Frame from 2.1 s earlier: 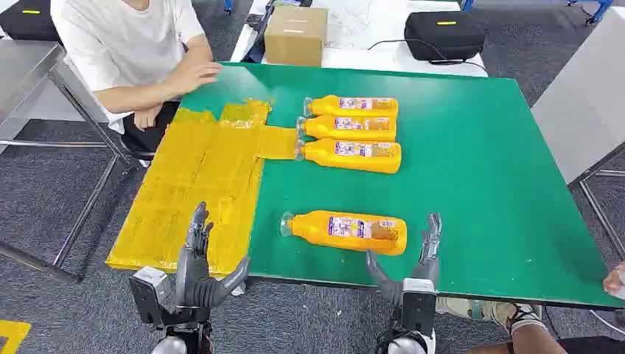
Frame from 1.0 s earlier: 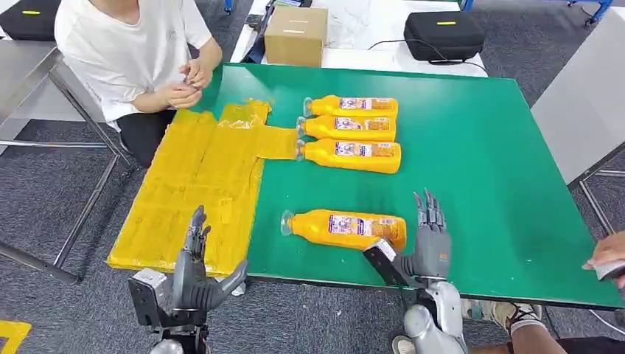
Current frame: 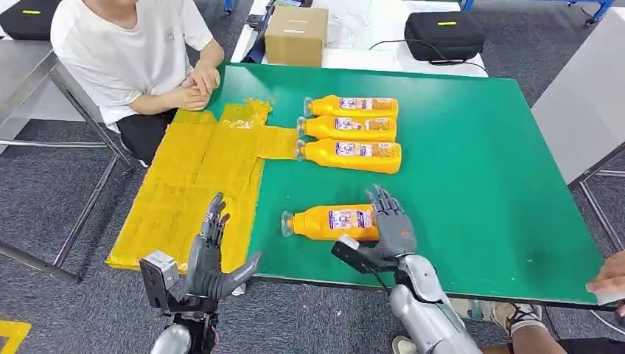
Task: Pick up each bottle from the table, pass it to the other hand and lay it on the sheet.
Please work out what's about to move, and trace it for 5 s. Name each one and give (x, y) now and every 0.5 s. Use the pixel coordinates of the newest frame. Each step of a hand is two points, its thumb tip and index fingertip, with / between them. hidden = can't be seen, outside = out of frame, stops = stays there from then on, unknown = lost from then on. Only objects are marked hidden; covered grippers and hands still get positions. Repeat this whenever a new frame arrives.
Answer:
orange juice bottle: (345, 222) (344, 219) (345, 212) (338, 198) (318, 187) (280, 191) (236, 204) (215, 215) (203, 218) (205, 212) (207, 198)
left robot hand: (260, 253)/(221, 194) (257, 254)/(221, 196) (256, 253)/(218, 196) (254, 249)/(216, 192) (259, 255)/(228, 195) (266, 258)/(240, 199) (261, 247)/(227, 195) (254, 240)/(220, 187) (245, 232)/(217, 188) (244, 230)/(225, 193) (239, 216)/(206, 180)
right robot hand: (352, 243)/(368, 191) (349, 240)/(365, 189) (348, 231)/(363, 189) (346, 221)/(357, 188) (329, 218)/(338, 179) (293, 225)/(299, 178) (261, 237)/(256, 189) (248, 247)/(237, 199) (237, 256)/(221, 200) (230, 266)/(221, 194) (232, 264)/(230, 192)
human hand on the right: (190, 76)/(202, 94) (191, 79)/(206, 98) (192, 82)/(209, 99) (193, 83)/(209, 101) (191, 83)/(208, 102) (191, 83)/(208, 101) (191, 83)/(207, 101) (191, 83)/(206, 100) (189, 83)/(203, 99) (184, 74)/(194, 88) (174, 85)/(174, 98)
second person's hand: (588, 288)/(617, 310) (584, 281)/(609, 304) (591, 280)/(606, 301) (600, 288)/(610, 302) outside outside outside outside outside outside outside

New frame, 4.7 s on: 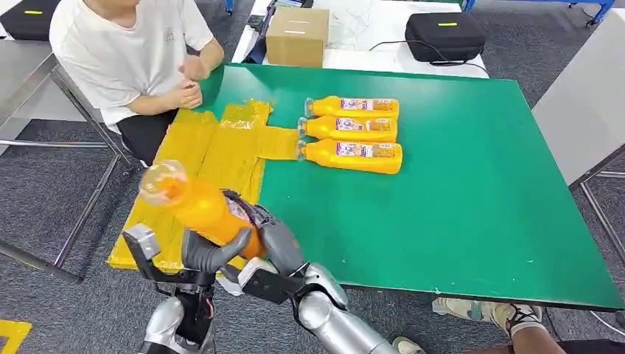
orange juice bottle: (207, 211) (208, 188) (214, 189) (213, 195) (212, 197) (219, 201) (224, 206) (225, 207) (223, 197) (212, 146) (208, 126)
orange juice bottle: (351, 155) (351, 155) (351, 156) (352, 210) (352, 223) stops
left robot hand: (247, 231)/(228, 192) (233, 206)/(191, 172) (231, 205)/(206, 171) (227, 209)/(211, 175) (227, 209)/(211, 176) (231, 220)/(227, 181) (235, 231)/(240, 177) (220, 195)/(205, 143) (198, 163)/(158, 117) (165, 195)/(113, 150) (163, 208)/(108, 160)
right robot hand: (227, 271)/(225, 193) (236, 259)/(234, 191) (240, 262)/(232, 197) (238, 265)/(226, 199) (237, 265)/(225, 199) (234, 270)/(220, 202) (238, 268)/(220, 200) (231, 274)/(222, 200) (242, 281)/(243, 203) (338, 275)/(347, 212) (377, 256)/(391, 205)
human hand on the left: (189, 81)/(201, 92) (211, 78)/(226, 87) (306, 137)/(327, 139) (328, 206)/(347, 206) (302, 135)/(318, 132) (213, 57)/(226, 64) (190, 45)/(204, 53) (190, 112)/(193, 126) (191, 170)/(184, 189) (189, 125)/(185, 138) (188, 71)/(195, 80)
human hand on the right: (181, 68)/(189, 81) (170, 96)/(163, 109) (169, 114)/(159, 125) (170, 117)/(161, 127) (168, 115)/(157, 126) (169, 116)/(158, 127) (170, 116)/(159, 126) (167, 115)/(156, 126) stops
second person's hand: outside outside outside outside outside outside outside outside outside (618, 275)/(623, 285) (602, 274)/(620, 287)

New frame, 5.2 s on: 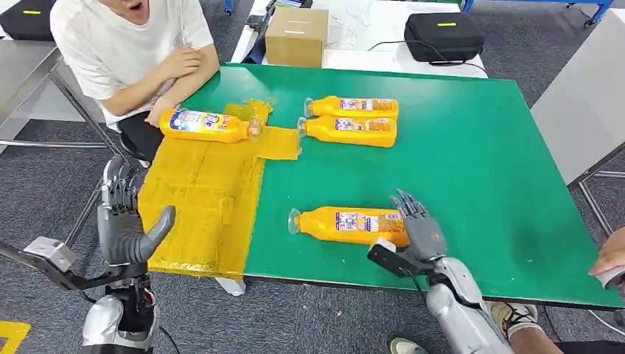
orange juice bottle: (353, 225) (353, 221) (351, 217) (349, 212) (337, 210) (324, 208) (292, 215) (245, 227) (199, 239) (180, 241) (186, 232)
left robot hand: (171, 207)/(116, 158) (179, 206)/(127, 155) (177, 207)/(126, 155) (179, 213)/(130, 160) (194, 236)/(153, 179) (209, 260)/(177, 199) (221, 269)/(193, 204) (230, 269)/(205, 201) (240, 270)/(216, 198) (241, 268)/(217, 206) (240, 263)/(211, 218)
right robot hand: (377, 245)/(393, 198) (376, 239)/(390, 193) (375, 232)/(386, 191) (373, 229)/(382, 198) (356, 241)/(370, 204) (339, 253)/(358, 210) (316, 263)/(329, 215) (288, 273)/(288, 219) (261, 283)/(248, 223) (244, 288)/(225, 223) (233, 289)/(219, 220)
human hand on the left: (187, 46)/(201, 55) (202, 53)/(216, 63) stops
second person's hand: (591, 273)/(618, 288) (596, 282)/(620, 298) (595, 286)/(619, 304) (602, 297)/(618, 313) outside outside outside outside outside outside outside

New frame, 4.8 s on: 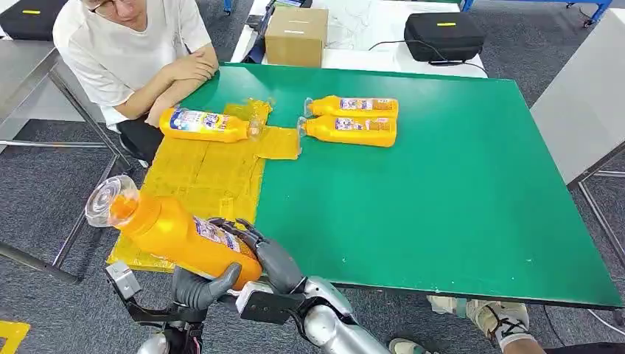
orange juice bottle: (180, 237) (196, 226) (211, 189) (212, 199) (213, 206) (221, 200) (222, 202) (223, 202) (223, 202) (214, 184) (201, 155)
orange juice bottle: (349, 130) (349, 130) (349, 130) (349, 130) (349, 130) (349, 130) (352, 163) (354, 197) (351, 222) stops
left robot hand: (237, 266)/(212, 219) (245, 259)/(209, 217) (234, 220)/(191, 185) (220, 219)/(194, 185) (215, 224)/(202, 186) (217, 221)/(217, 173) (221, 213)/(220, 161) (223, 202)/(216, 147) (185, 194)/(153, 141) (144, 211)/(99, 156) (173, 218)/(124, 164)
right robot hand: (234, 290)/(215, 220) (231, 288)/(226, 221) (229, 288)/(220, 235) (222, 285)/(205, 247) (217, 283)/(195, 251) (217, 283)/(193, 253) (218, 282)/(196, 252) (219, 281)/(198, 249) (253, 274)/(246, 227) (343, 247)/(362, 187) (403, 214)/(423, 163)
human hand on the left: (202, 54)/(216, 64) (202, 54)/(216, 64) (202, 54)/(216, 64) (202, 54)/(216, 64) (204, 53)/(218, 63) (210, 45)/(226, 55) (273, 127)/(290, 130) (321, 200)/(340, 198) (273, 211)/(282, 221) (198, 174)/(196, 196) (158, 97)/(167, 107)

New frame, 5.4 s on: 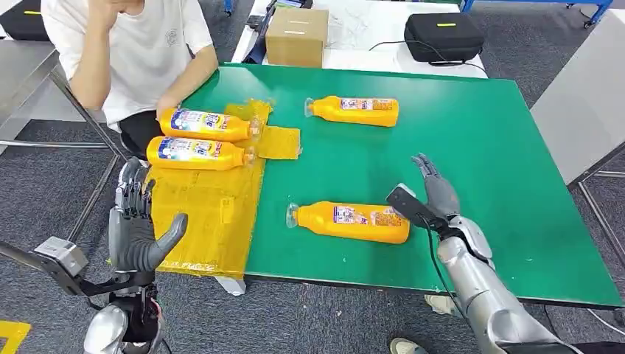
orange juice bottle: (350, 221) (350, 221) (350, 221) (350, 221) (351, 220) (353, 218) (359, 211) (362, 210) (334, 210) (288, 222) (238, 231)
left robot hand: (184, 216)/(135, 159) (184, 220)/(134, 161) (185, 224)/(133, 162) (180, 222)/(127, 162) (173, 225)/(119, 167) (164, 231)/(108, 174) (161, 233)/(105, 178) (166, 238)/(114, 183) (202, 253)/(166, 195) (240, 273)/(216, 211) (259, 268)/(227, 213)
right robot hand: (398, 207)/(412, 157) (385, 214)/(397, 157) (371, 220)/(382, 157) (359, 238)/(360, 180) (354, 243)/(356, 190) (353, 238)/(363, 191) (360, 230)/(369, 197) (365, 233)/(373, 198) (345, 246)/(349, 202) (299, 261)/(304, 210) (260, 273)/(258, 218)
human hand on the left: (120, 3)/(129, 1) (115, 4)/(123, 6) (109, 6)/(117, 12) (105, 3)/(116, 10) (114, 33)/(125, 41) (132, 85)/(142, 92) outside outside outside (146, 110)/(134, 125) (137, 124)/(137, 147)
human hand on the right: (171, 111)/(159, 122) (171, 111)/(159, 122) (171, 111)/(159, 122) (171, 111)/(159, 122) (172, 111)/(160, 122) (173, 111)/(161, 122) (173, 113)/(162, 124) (173, 115)/(162, 125) (166, 114)/(158, 125) (144, 109)/(145, 122) (130, 106)/(132, 125)

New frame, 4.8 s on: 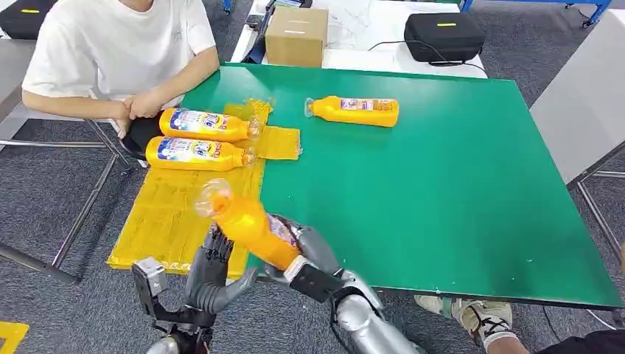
orange juice bottle: (254, 228) (229, 234) (225, 233) (223, 226) (221, 217) (222, 200) (221, 198) (208, 207) (224, 194) (221, 200) (218, 202)
orange juice bottle: (353, 110) (353, 110) (353, 110) (353, 110) (353, 110) (353, 110) (355, 123) (357, 157) (350, 229) stops
left robot hand: (255, 270)/(223, 215) (260, 266)/(231, 211) (258, 259)/(230, 208) (254, 248)/(219, 204) (248, 236)/(211, 197) (237, 221)/(212, 182) (234, 220)/(218, 179) (234, 226)/(220, 186) (240, 217)/(235, 176) (252, 223)/(262, 186) (246, 217)/(254, 177)
right robot hand: (268, 271)/(271, 215) (254, 275)/(249, 221) (245, 276)/(246, 220) (234, 278)/(243, 212) (224, 280)/(239, 207) (222, 280)/(231, 212) (222, 281)/(228, 222) (226, 284)/(224, 236) (228, 288)/(220, 238) (231, 288)/(223, 239) (233, 289)/(222, 238)
human hand on the left: (131, 111)/(125, 135) (145, 123)/(144, 148) (152, 110)/(148, 136) (150, 103)/(151, 124) (162, 93)/(169, 108) (227, 75)/(240, 77) (313, 107)/(329, 104) (344, 158)/(360, 155) (327, 228)/(344, 230) (305, 121)/(319, 121) (176, 53)/(186, 64)
human hand on the right: (128, 100)/(131, 118) (125, 103)/(125, 122) (120, 99)/(117, 115) (128, 108)/(125, 123) (136, 114)/(134, 130) (145, 113)/(142, 128) (153, 113)/(150, 126) stops

